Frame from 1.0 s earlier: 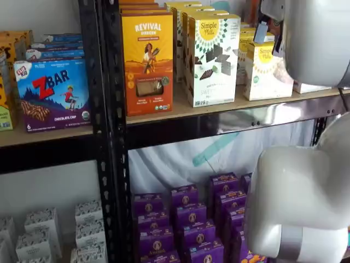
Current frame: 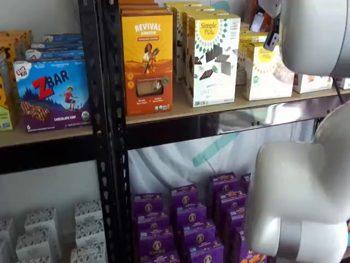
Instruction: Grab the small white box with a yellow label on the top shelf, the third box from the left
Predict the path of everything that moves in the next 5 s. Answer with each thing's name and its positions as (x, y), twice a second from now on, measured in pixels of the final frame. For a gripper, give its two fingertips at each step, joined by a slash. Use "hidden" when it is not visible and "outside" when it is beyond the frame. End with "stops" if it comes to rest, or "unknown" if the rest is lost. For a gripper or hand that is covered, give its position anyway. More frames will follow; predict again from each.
small white box with yellow label: (270, 71) (270, 71) (270, 71) (270, 71) (270, 71) (270, 71) (270, 71) (270, 71) (271, 72) (272, 70) (277, 70)
robot gripper: (254, 31)/(269, 50) (255, 36)/(270, 52) (256, 42)/(272, 57) (258, 45)/(273, 61) (259, 49)/(274, 64) (260, 51)/(273, 65) (260, 52)/(271, 66) (261, 53)/(271, 66) (261, 53)/(270, 66) (263, 51)/(272, 64) (269, 51)/(278, 64)

